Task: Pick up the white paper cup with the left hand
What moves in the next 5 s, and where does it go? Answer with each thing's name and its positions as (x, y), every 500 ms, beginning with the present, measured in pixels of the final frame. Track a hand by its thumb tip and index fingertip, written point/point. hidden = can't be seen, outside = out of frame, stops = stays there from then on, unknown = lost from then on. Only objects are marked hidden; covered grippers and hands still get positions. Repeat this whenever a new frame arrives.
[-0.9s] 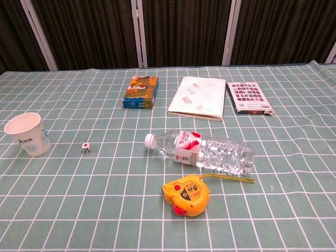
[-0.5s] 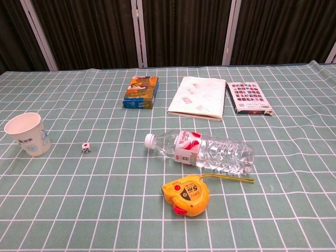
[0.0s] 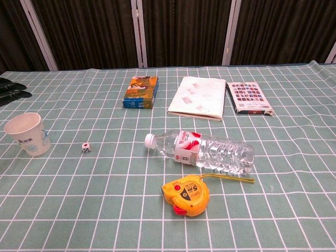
white paper cup: (28, 134) (28, 134) (26, 127) (30, 121) (36, 129) (47, 123) (47, 124) (46, 125) (43, 125) (44, 115) (68, 100)
left robot hand: (0, 137)/(32, 95) (12, 150)/(62, 114) (19, 139)/(40, 115) (29, 133)/(37, 111) (34, 137)/(46, 108) (25, 138)/(50, 88) (37, 136)/(73, 91) (40, 140)/(70, 106) (42, 140)/(59, 116) (50, 125)/(54, 100) (68, 102)/(63, 79)

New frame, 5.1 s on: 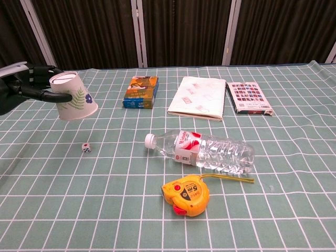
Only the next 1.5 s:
white paper cup: (74, 97) (87, 128) (86, 133) (87, 138)
left robot hand: (72, 98)/(66, 75) (85, 129)/(81, 105) (83, 134)/(82, 111) (57, 109)/(59, 66)

